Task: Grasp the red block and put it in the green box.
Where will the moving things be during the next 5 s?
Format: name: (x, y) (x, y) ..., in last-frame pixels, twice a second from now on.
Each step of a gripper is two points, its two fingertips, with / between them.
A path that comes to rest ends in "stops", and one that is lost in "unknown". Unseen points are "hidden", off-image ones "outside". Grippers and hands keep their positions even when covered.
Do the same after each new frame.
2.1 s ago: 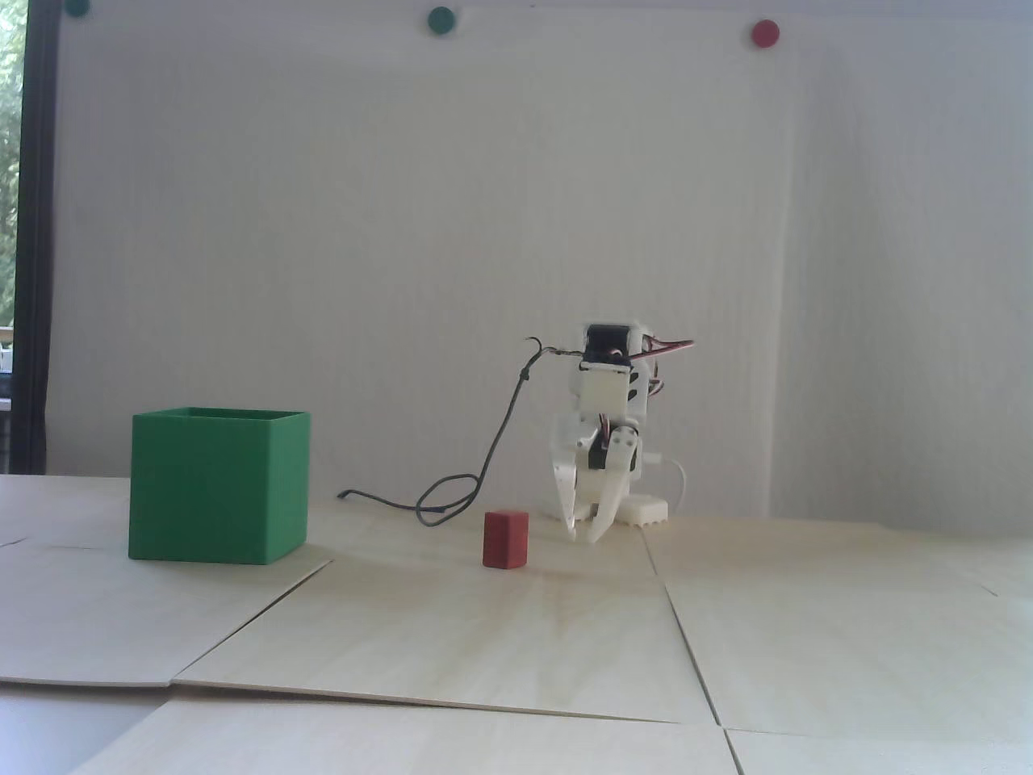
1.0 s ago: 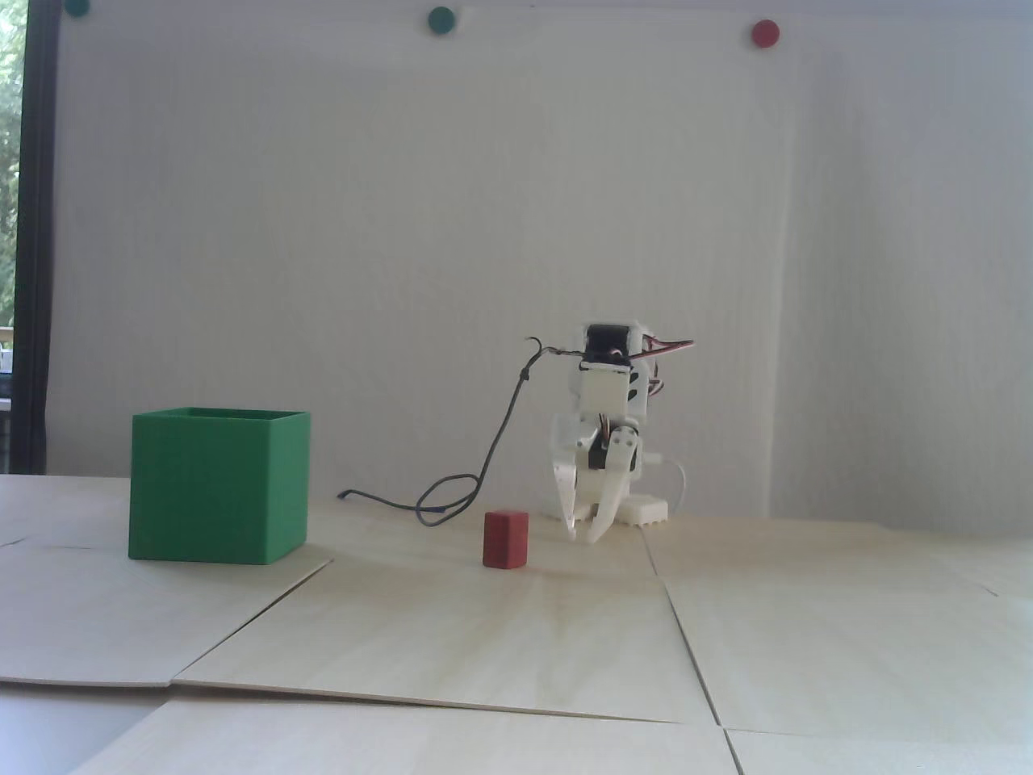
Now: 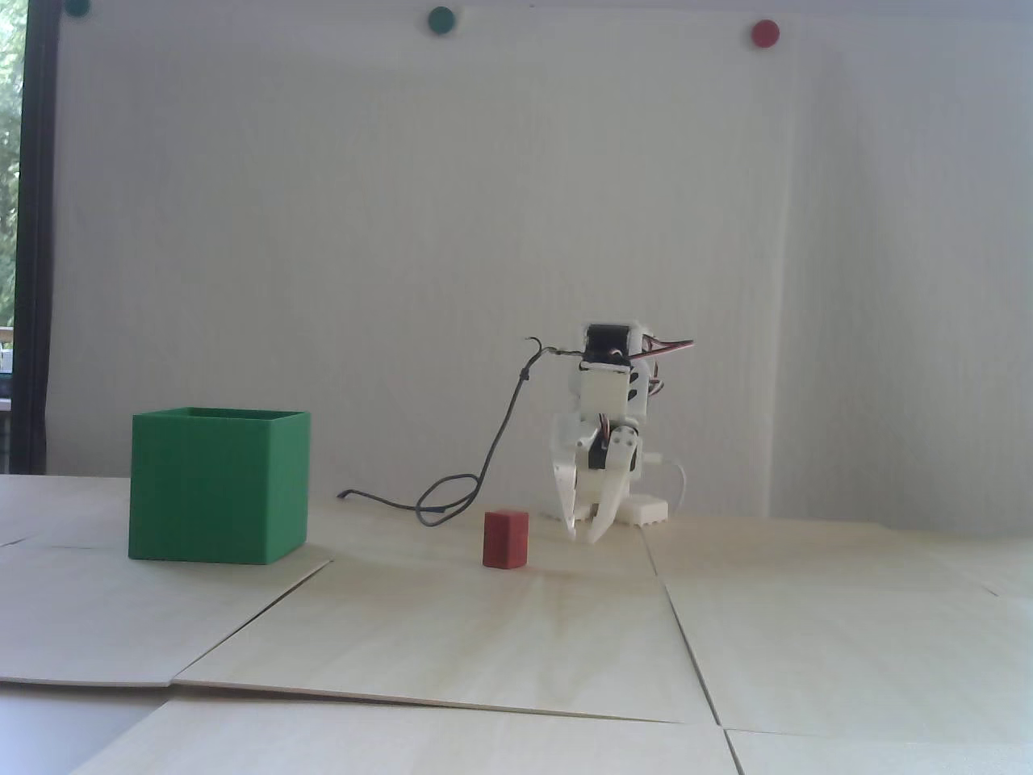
gripper: (602, 547)/(602, 547) (602, 547)/(602, 547) (602, 547)/(602, 547) (607, 462)/(607, 462) (595, 478)/(595, 478) (594, 500)/(572, 497) (523, 488)/(474, 481) (505, 492)/(452, 493) (542, 509)/(494, 507) (574, 521)/(531, 519) (598, 522)/(554, 519)

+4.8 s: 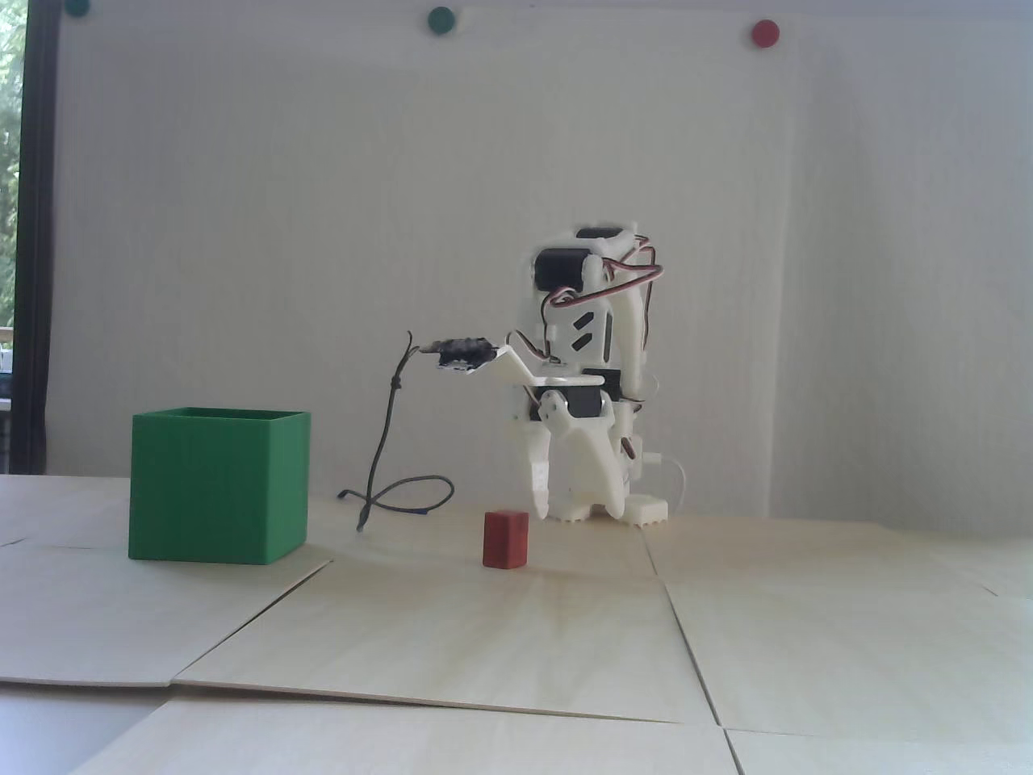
gripper: (575, 521)/(530, 518) (599, 549)/(554, 551) (574, 525)/(524, 526) (548, 523)/(495, 525) (551, 523)/(500, 525) (509, 461)/(452, 450) (522, 485)/(470, 480) (542, 517)/(502, 521) (544, 515)/(504, 522) (554, 512)/(515, 523) (548, 511)/(503, 522)

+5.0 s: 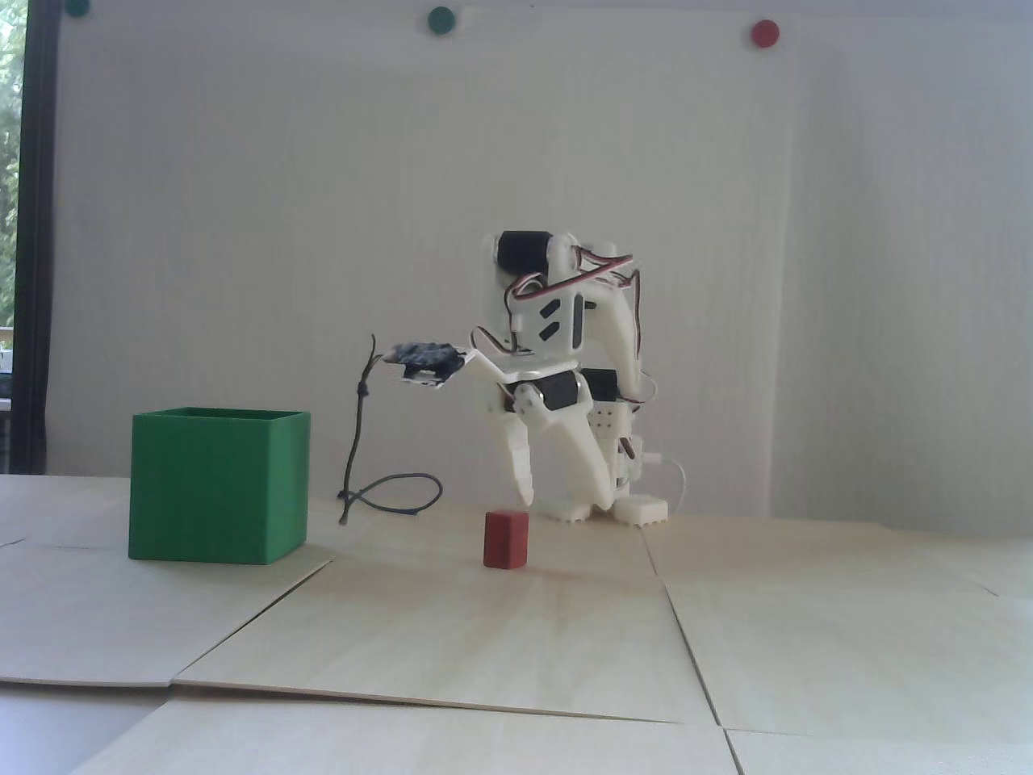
red block: (505, 539) (505, 539) (505, 539) (505, 539) (505, 539) (505, 539) (505, 539) (508, 539) (501, 525) (446, 463) (345, 326)
gripper: (548, 511)/(503, 522) (498, 510)/(446, 517) (509, 537)/(458, 549) (509, 548)/(459, 562) (518, 550)/(494, 557) (519, 553)/(495, 559) (529, 555)/(507, 561) (529, 553)/(519, 556) (529, 553)/(522, 555) (445, 473)/(435, 472) (338, 330)/(328, 325)

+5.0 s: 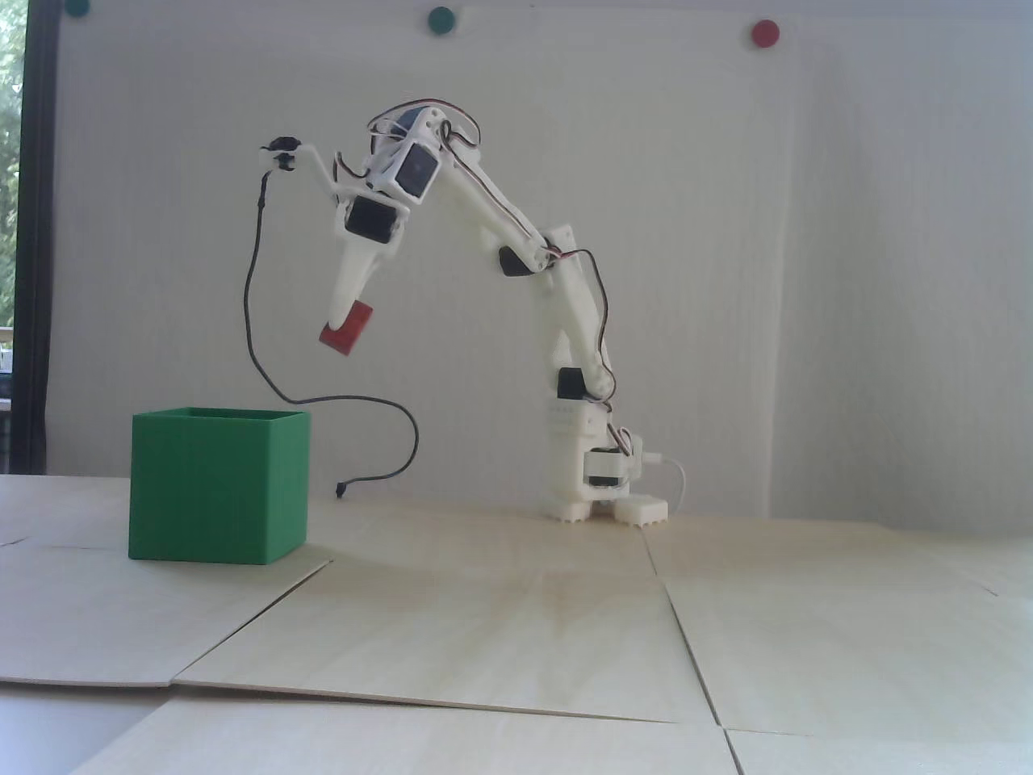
red block: (345, 326) (321, 320) (300, 358) (296, 357) (260, 363) (236, 368) hidden hidden hidden hidden hidden
gripper: (338, 330)/(328, 325) (322, 324)/(313, 319) (301, 358)/(291, 352) (301, 357)/(291, 350) (270, 349)/(260, 342) (240, 360)/(230, 352) (244, 362)/(242, 361) (398, 310)/(398, 310) (516, 313)/(516, 313) (566, 309)/(566, 309) (571, 323)/(571, 322)

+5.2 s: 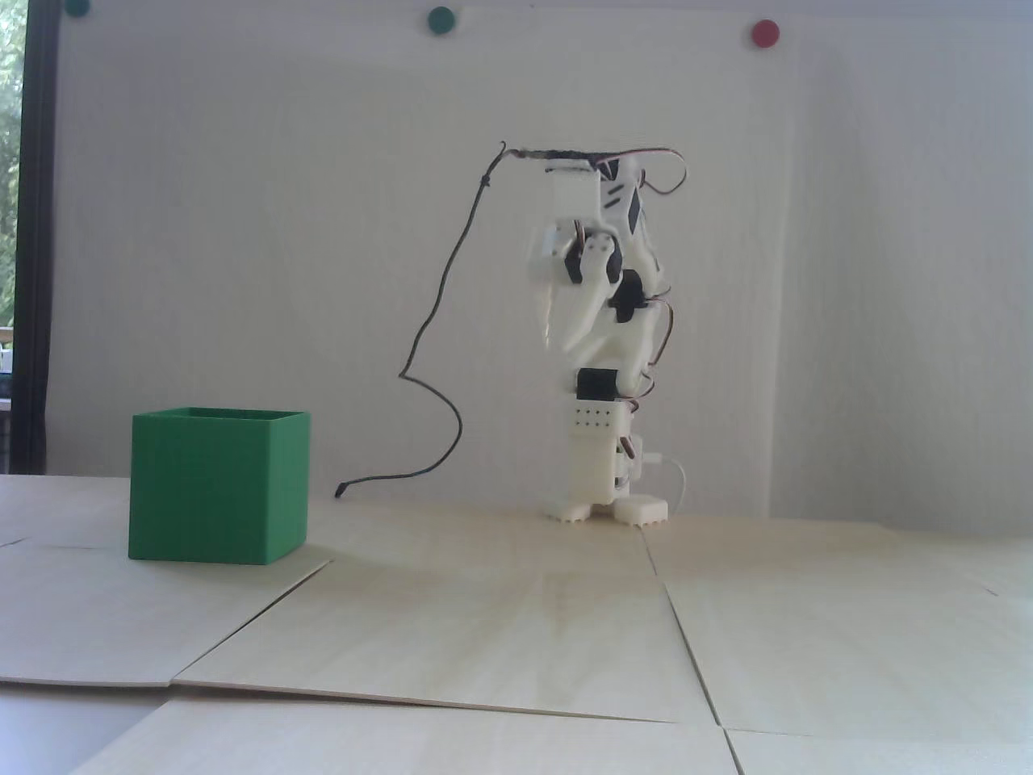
gripper: (568, 356)/(568, 356) (584, 462)/(584, 462) (590, 488)/(590, 488) (593, 519)/(593, 519) stops

